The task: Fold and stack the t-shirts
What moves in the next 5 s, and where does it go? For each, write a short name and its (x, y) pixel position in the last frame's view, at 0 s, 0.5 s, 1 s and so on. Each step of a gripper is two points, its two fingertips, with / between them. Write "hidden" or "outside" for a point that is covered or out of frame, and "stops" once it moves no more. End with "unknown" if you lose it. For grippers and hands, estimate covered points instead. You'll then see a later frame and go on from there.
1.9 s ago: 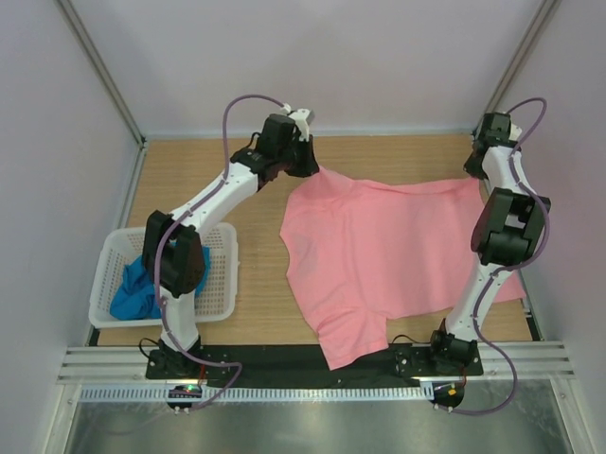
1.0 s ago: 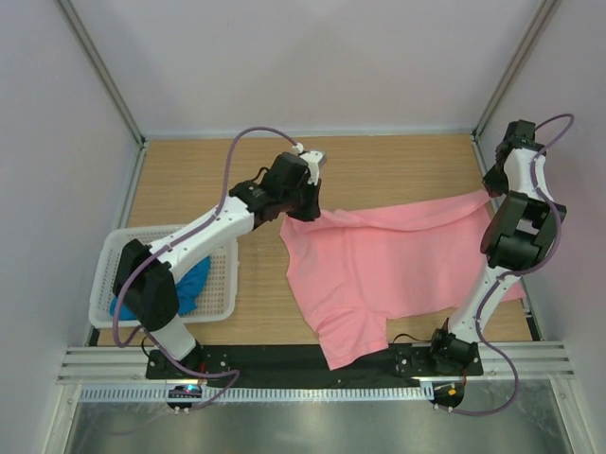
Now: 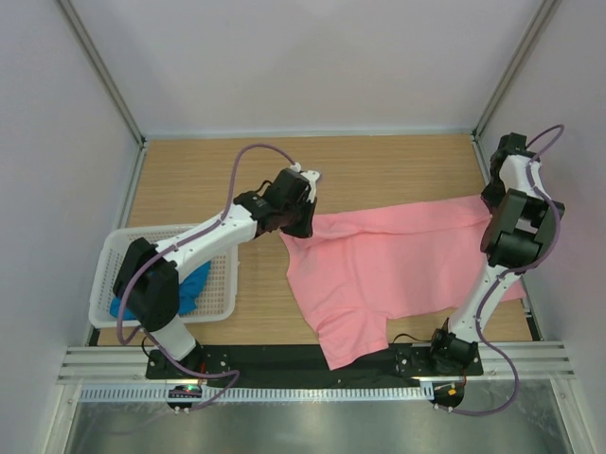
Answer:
robot's left gripper: (312, 233)/(312, 233) (313, 247)/(313, 247) (291, 236)/(315, 241) (297, 227)/(302, 226) (294, 234)/(298, 233) stops
robot's right gripper: (495, 214)/(495, 214) (495, 218)/(496, 219) (480, 215)/(498, 224) (350, 195)/(371, 202) (336, 218)/(351, 221) (330, 221)/(343, 219) (337, 229)/(346, 227) (337, 231)/(344, 229) (345, 233)/(345, 233) (360, 256)/(360, 256) (357, 267)/(379, 264)

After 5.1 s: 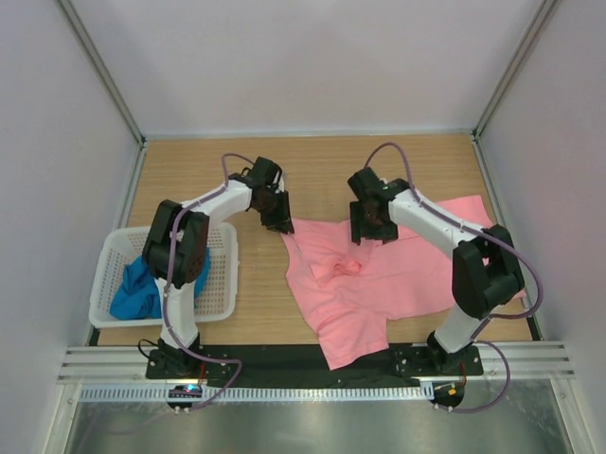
pink t-shirt: (395, 268) (395, 268) (389, 259) (380, 244) stops
robot's left gripper: (289, 232)/(293, 231) (295, 229)/(300, 227) (293, 229)/(299, 226) (275, 211)/(286, 205) (288, 200)/(294, 198) (297, 225)/(301, 224) (291, 233)/(296, 232) (293, 228)/(301, 226) (284, 229)/(294, 225) (301, 231)/(308, 229) (298, 248)/(305, 247)
robot's right gripper: (362, 242)/(384, 242) (419, 202)/(434, 207) (445, 202)/(459, 207) (439, 178)/(454, 186) (406, 171)/(424, 178) (333, 221)/(333, 221) (346, 234)/(346, 234) (328, 232)/(328, 232) (330, 247)/(330, 247) (339, 238)/(341, 238) (347, 244)/(354, 244)

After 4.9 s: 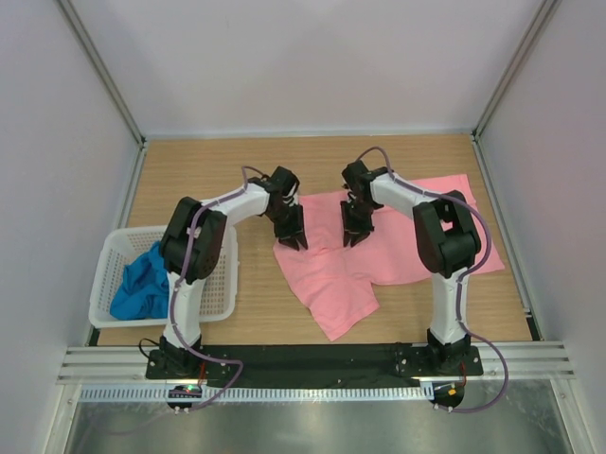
pink t-shirt: (379, 243) (362, 238) stops
robot's left gripper: (299, 249)/(306, 247) (281, 236)/(292, 236) (276, 226)/(293, 226) (276, 273)/(292, 273) (270, 300)/(282, 296) (278, 307)/(289, 300) (286, 301)/(287, 301) (287, 284)/(287, 284) (293, 278)/(293, 278) (296, 271)/(296, 271) (296, 270)/(296, 270)
robot's right gripper: (346, 245)/(352, 245) (413, 206)/(426, 212) (429, 224)/(449, 233) (428, 257)/(449, 269) (425, 258)/(446, 271) (426, 246)/(448, 260) (427, 247)/(449, 260) (439, 254)/(457, 268) (471, 270)/(484, 284) (474, 266)/(485, 280) (474, 270)/(481, 280)

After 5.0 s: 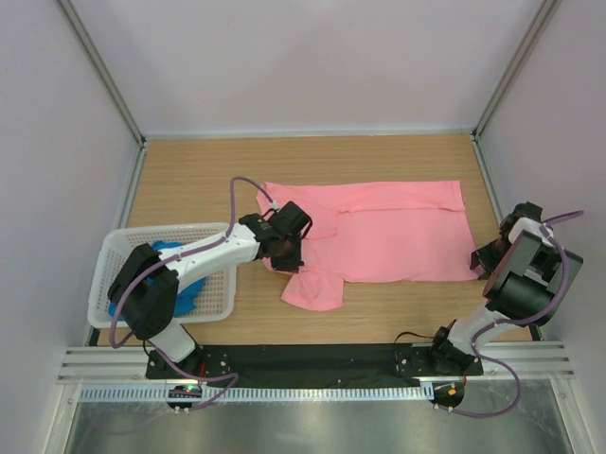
pink t-shirt: (364, 236) (365, 237) (366, 233) (366, 218) stops
robot's left gripper: (297, 269)/(297, 269) (293, 266)/(293, 266) (284, 241)/(284, 241) (279, 211)/(279, 211) (279, 203)/(279, 203) (279, 209)/(279, 209) (267, 202)/(285, 196) (273, 225)/(283, 222) (287, 238)/(296, 235) (284, 243)/(299, 239) (277, 241)/(297, 235)
robot's right gripper: (474, 270)/(480, 279) (478, 275)/(478, 275) (480, 264)/(480, 264) (479, 236)/(479, 237) (471, 224)/(472, 224) (471, 223)/(472, 223) (468, 208)/(480, 219) (417, 204)/(434, 212) (412, 226)/(415, 227) (398, 227)/(402, 228) (381, 195)/(396, 201)

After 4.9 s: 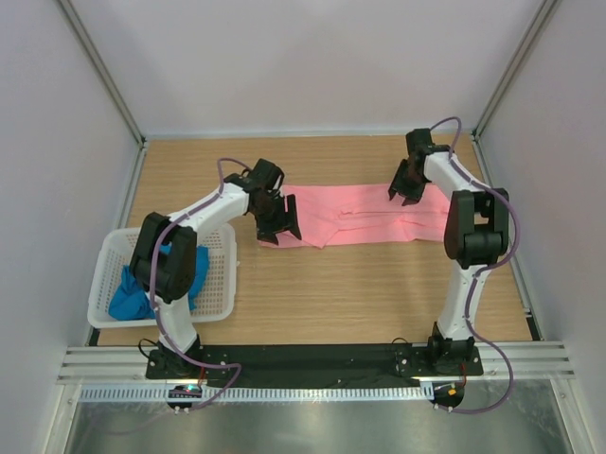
robot's left gripper: (280, 243)/(300, 237) (276, 235)/(286, 232) (270, 237)/(279, 232) (265, 232)/(275, 228) (264, 231)/(275, 227) (265, 231)/(274, 228) (266, 231)/(275, 227) (268, 233)/(275, 230) (265, 237)/(271, 235) (263, 242)/(269, 239) (263, 242)/(269, 240)
robot's right gripper: (391, 200)/(401, 205) (320, 235)/(334, 238) (317, 243)/(330, 248) (320, 246)/(326, 248) (321, 241)/(321, 241) (333, 203)/(333, 203) (329, 184)/(343, 193) (294, 219)/(302, 220) (298, 224)/(312, 225) (300, 225)/(309, 225) (294, 204)/(306, 205)

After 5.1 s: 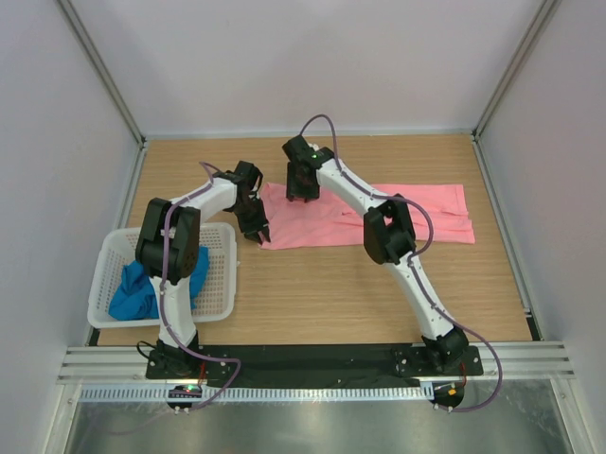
robot's left gripper: (263, 242)/(269, 240) (257, 239)/(263, 237) (271, 224)/(279, 222) (273, 235)/(280, 234) (273, 235)/(280, 234) (270, 238)/(275, 237) (270, 238)/(273, 237) (270, 233)/(274, 232) (271, 239)/(274, 238) (265, 243)/(268, 243) (265, 241)/(270, 241)
robot's right gripper: (293, 198)/(306, 199) (326, 175)/(347, 178) (434, 210)/(452, 219) (455, 219)/(470, 231) (457, 223)/(464, 229) (464, 220)/(464, 220) (462, 197)/(471, 208) (476, 212)/(477, 213) (462, 230)/(462, 230) (473, 239)/(480, 243) (379, 221)/(393, 226)

